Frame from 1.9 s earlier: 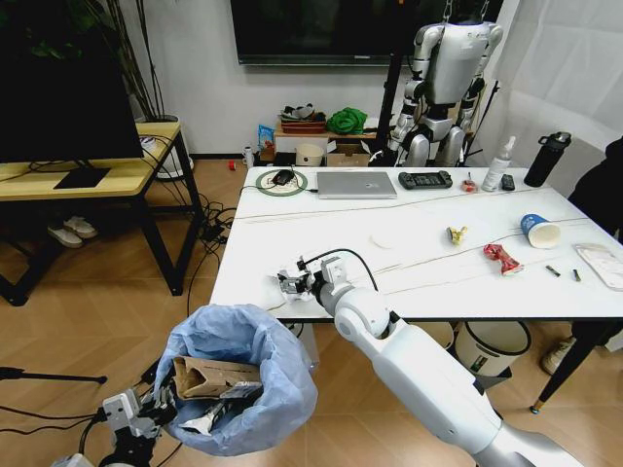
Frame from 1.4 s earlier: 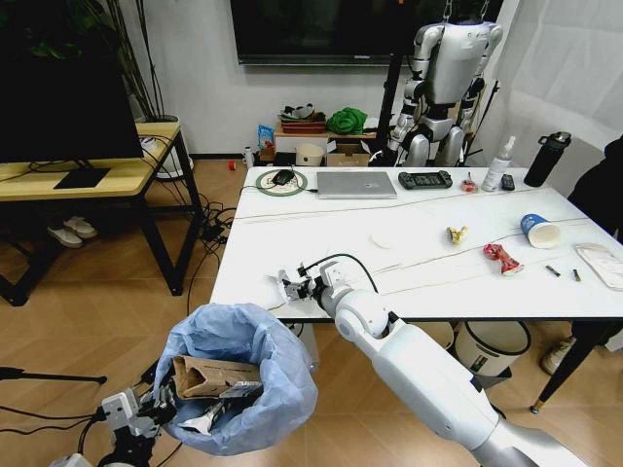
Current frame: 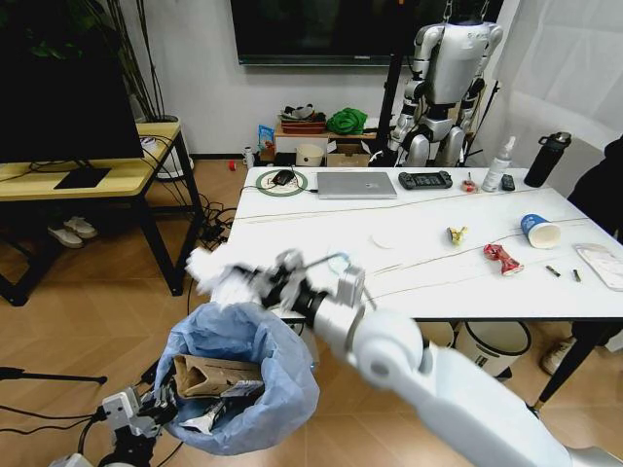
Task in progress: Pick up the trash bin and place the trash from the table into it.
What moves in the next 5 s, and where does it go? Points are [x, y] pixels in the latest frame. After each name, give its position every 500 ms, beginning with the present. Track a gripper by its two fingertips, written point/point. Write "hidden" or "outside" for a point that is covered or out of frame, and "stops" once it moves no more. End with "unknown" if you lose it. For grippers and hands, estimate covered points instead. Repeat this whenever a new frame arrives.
crumpled white paper: [222, 275] [221, 320] [220, 329] [221, 335] [224, 344] [226, 347] [227, 349] stops
light blue face mask: [344, 258] [344, 258] [344, 258] [344, 258] [344, 258] [344, 258] [344, 258] [344, 258] [342, 258] [335, 259] [308, 267]
robot's left gripper: [172, 368]/[173, 368] [170, 370]/[170, 370] [170, 375]/[170, 374] [164, 368]/[164, 368] [172, 377]/[172, 377] [176, 380]/[176, 380] stops
robot's right gripper: [242, 264]/[241, 264] [233, 320]/[231, 321] [255, 307]/[236, 328] [269, 318]/[235, 358] [300, 283]/[265, 314] [325, 274]/[291, 297] [364, 257]/[332, 266] [353, 258]/[323, 263] [347, 263]/[329, 267] [334, 265]/[332, 265] [330, 255]/[330, 255]

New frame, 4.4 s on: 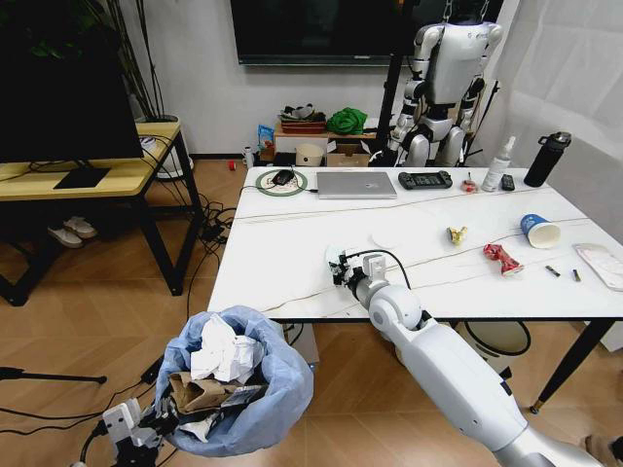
trash bin with blue liner: [235, 381] [236, 383] [236, 384] [235, 383] [238, 383] [241, 385] [245, 390] [249, 388] [250, 383] stops
crumpled white paper: [227, 350] [228, 351] [228, 352] [227, 351] [229, 352] [231, 355] [235, 359] [240, 356] [240, 351] stops
light blue face mask: [341, 258] [313, 265] [276, 283] [216, 341] [230, 356] [242, 370] [250, 378] [255, 376] [257, 371] [254, 371] [252, 370]
robot's left gripper: [172, 382]/[173, 382] [174, 382]/[174, 382] [174, 383]/[174, 383] [174, 383]/[174, 383] [177, 385]/[177, 385] [177, 389]/[177, 388] [184, 394]/[184, 394] [190, 388]/[190, 388] [188, 385]/[189, 385] stops
robot's right gripper: [336, 264]/[332, 265] [333, 257]/[333, 257] [262, 282]/[262, 282] [209, 349]/[209, 349] [246, 362]/[233, 377] [270, 326]/[237, 360] [386, 247]/[350, 259] [421, 229]/[388, 237] [389, 233]/[363, 244] [384, 240]/[364, 249] [377, 244]/[371, 247]

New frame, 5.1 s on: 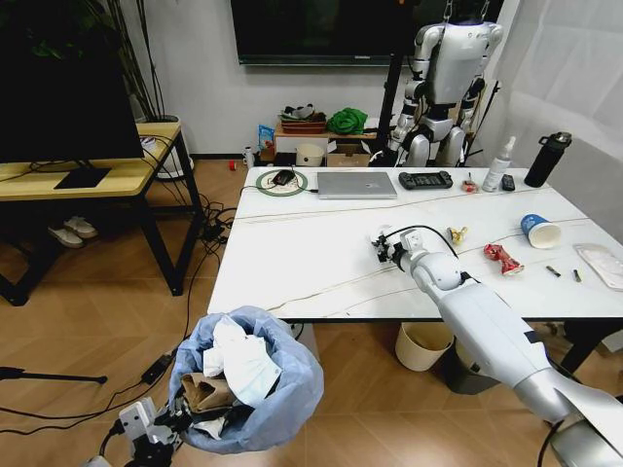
trash bin with blue liner: [246, 380] [246, 380] [246, 381] [245, 382] [245, 380] [248, 378] [250, 379] [256, 388] [266, 400] [275, 412] [279, 415]
crumpled white paper: [236, 348] [236, 348] [236, 349] [235, 350] [235, 353] [239, 358] [242, 361] hidden hidden hidden hidden
light blue face mask: [251, 370] [251, 370] [252, 370] [251, 371] [251, 371] [255, 372] [258, 373] [264, 384] [274, 401] [284, 416] [289, 418]
white plastic cup lid: [385, 236] [364, 218] [299, 237] [221, 303] [229, 346] [238, 359] [238, 361] [245, 370] [257, 383] [268, 395] [272, 398]
robot's left gripper: [185, 384]/[185, 384] [185, 383]/[185, 383] [186, 383]/[186, 383] [184, 386]/[184, 386] [185, 384]/[185, 384] [190, 383]/[190, 383] [190, 384]/[190, 384] [192, 387]/[192, 387] [209, 387]/[209, 387] [221, 403]/[221, 403] [227, 407]/[227, 407]
robot's right gripper: [378, 245]/[374, 246] [375, 239]/[374, 239] [299, 225]/[299, 225] [201, 328]/[201, 328] [217, 370]/[217, 370] [229, 379]/[229, 379] [213, 346]/[196, 363] [348, 234]/[315, 247] [468, 279]/[427, 284] [501, 329]/[456, 328] [496, 339]/[453, 335]

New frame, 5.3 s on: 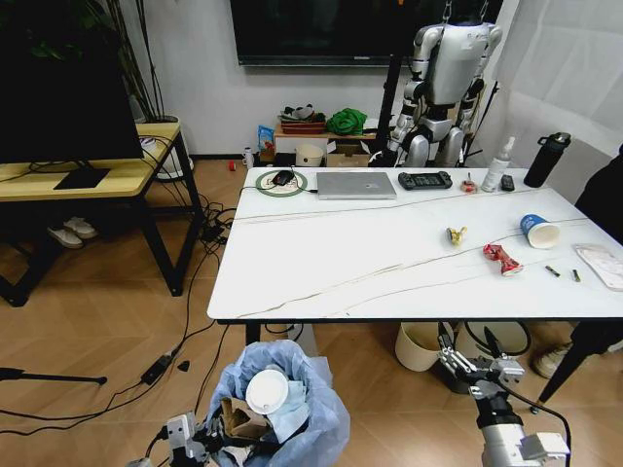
crushed red soda can: [502, 259] [502, 259] [493, 259] [476, 260] [455, 260] [432, 260] [414, 260] [397, 260] stops
crumpled yellow wrapper: [457, 235] [457, 235] [448, 235] [433, 235] [413, 235] [393, 235] [376, 235] [361, 235] stops
robot's right gripper: [483, 330]/[444, 326] [473, 325]/[435, 322] [473, 326]/[436, 323] [473, 326]/[435, 322] [475, 325]/[437, 321] [475, 323]/[438, 320] [476, 323]/[439, 319] [468, 316]/[433, 314] [451, 292]/[419, 290] [435, 272]/[405, 275] [417, 268]/[390, 270]

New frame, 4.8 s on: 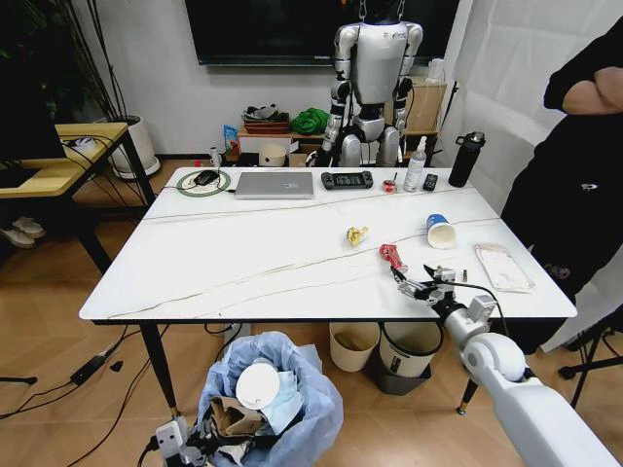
crushed red soda can: [392, 260] [392, 260] [380, 257] [372, 255] [364, 253] stops
robot's left gripper: [212, 405]/[212, 405] [215, 404]/[215, 404] [218, 404]/[218, 404] [218, 403]/[218, 403] [218, 403]/[218, 403] [217, 402]/[217, 402] [215, 400]/[215, 400] [215, 396]/[215, 396] stops
robot's right gripper: [424, 266]/[397, 269] [412, 269]/[388, 272] [406, 266]/[395, 267] [402, 264]/[402, 264] [403, 263]/[403, 263] [399, 241]/[386, 246] [382, 237]/[354, 254] [375, 236]/[349, 256] stops

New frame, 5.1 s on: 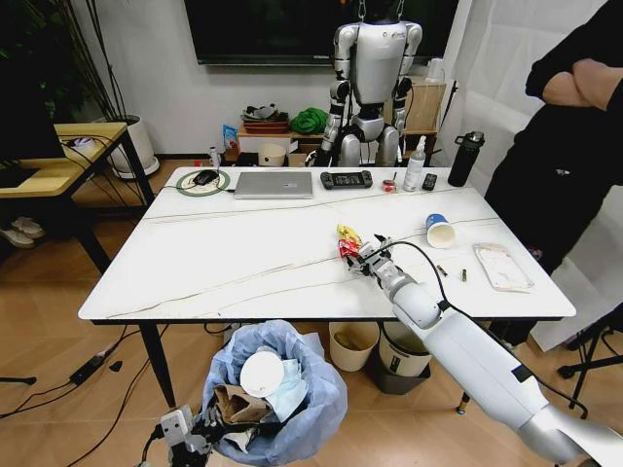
trash bin with blue liner: [274, 393] [274, 392] [274, 392] [272, 392] [270, 391] [268, 389] [266, 385] [267, 384] [268, 382] stops
light blue face mask: [284, 389] [284, 388] [284, 388] [283, 387] [281, 386] [278, 384] [275, 382] [276, 380] [277, 379] [277, 382] [275, 387]
white plastic cup lid: [262, 375] [262, 374] [262, 374] [260, 372] [258, 371] [256, 369] [254, 366] [254, 364] [255, 364] [257, 365] [260, 367]
crushed red soda can: [359, 252] [361, 248] [363, 246] [310, 272] [257, 299] [230, 322] [239, 338] [242, 352] [255, 363] [275, 362] [284, 371]
robot's left gripper: [216, 392]/[216, 392] [216, 392]/[216, 392] [216, 392]/[216, 392] [218, 392]/[218, 392] [214, 392]/[214, 392] [208, 387]/[208, 387] stops
robot's right gripper: [374, 238]/[350, 257] [367, 242]/[356, 252] [363, 246]/[361, 248] [358, 225]/[355, 226] [266, 260]/[264, 262] [233, 327]/[231, 329] [259, 323]/[245, 339] [278, 319]/[249, 354] [293, 321]/[263, 356] [316, 321]/[286, 354] [330, 255]/[296, 277]

